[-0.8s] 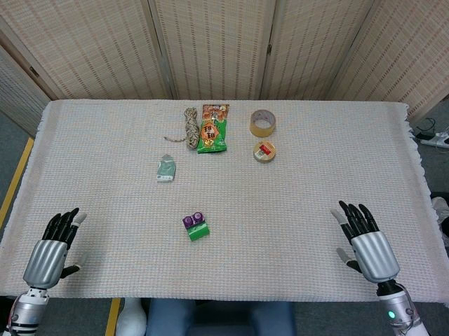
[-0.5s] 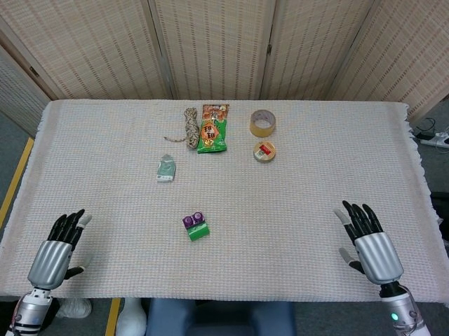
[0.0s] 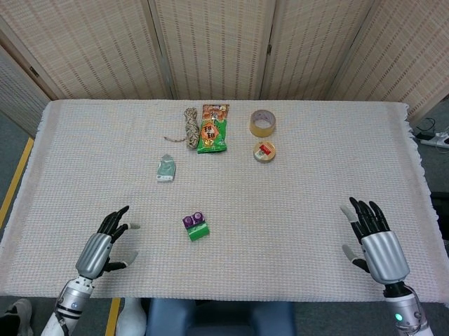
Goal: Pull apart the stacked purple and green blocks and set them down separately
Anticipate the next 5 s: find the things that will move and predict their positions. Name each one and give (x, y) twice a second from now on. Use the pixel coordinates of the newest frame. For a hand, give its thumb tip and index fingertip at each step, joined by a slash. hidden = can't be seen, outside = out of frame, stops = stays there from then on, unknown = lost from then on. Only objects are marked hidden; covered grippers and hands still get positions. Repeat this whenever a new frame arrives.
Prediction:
purple block: (194, 220) (194, 220) (194, 220) (194, 220) (194, 218) (187, 212) (185, 206) (185, 195) (188, 190) (193, 192) (196, 194)
green block: (198, 230) (198, 230) (198, 230) (198, 230) (198, 229) (189, 222) (189, 217) (192, 208) (196, 203) (201, 206) (204, 209)
left robot hand: (137, 252)/(140, 226) (188, 242)/(190, 218) (191, 235)/(193, 213) (194, 229)/(196, 211) (193, 227)/(194, 212) (186, 220)/(186, 206) (185, 214)/(185, 200) (186, 203)/(185, 189) (189, 198)/(187, 184) (193, 200)/(191, 186) (195, 202)/(194, 188)
right robot hand: (343, 245)/(340, 206) (349, 241)/(349, 200) (351, 239)/(352, 199) (352, 237)/(354, 197) (351, 237)/(353, 197) (343, 236)/(341, 196) (326, 233)/(322, 192) (297, 227)/(292, 184) (267, 217)/(264, 175) (243, 212)/(240, 172) (228, 217)/(222, 179)

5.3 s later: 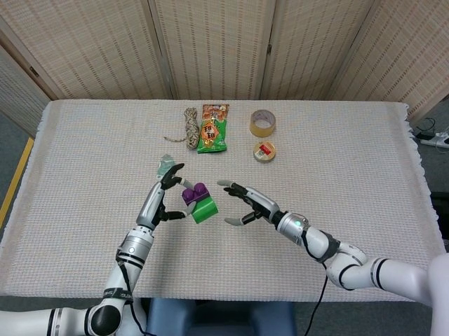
purple block: (196, 194) (205, 199) (207, 201) (205, 200) (201, 194) (189, 189) (180, 199) (185, 213) (193, 221) (191, 224) (191, 224)
green block: (204, 209) (213, 214) (214, 216) (213, 214) (214, 209) (226, 208) (258, 209) (295, 213) (295, 216) (287, 211) (288, 215)
left robot hand: (195, 202)/(194, 188) (203, 207)/(203, 192) (206, 208)/(206, 194) (204, 207)/(203, 194) (199, 201)/(198, 188) (187, 197)/(185, 184) (178, 205)/(177, 193) (183, 219)/(183, 207) (193, 228)/(193, 209) (184, 236)/(178, 192) (116, 245)/(116, 202)
right robot hand: (224, 220)/(217, 182) (218, 225)/(208, 186) (211, 227)/(209, 192) (209, 225)/(209, 192) (211, 223)/(210, 191) (225, 222)/(220, 192) (258, 222)/(251, 195) (297, 224)/(289, 201) (300, 230)/(291, 203) (308, 233)/(300, 195) (353, 238)/(350, 198)

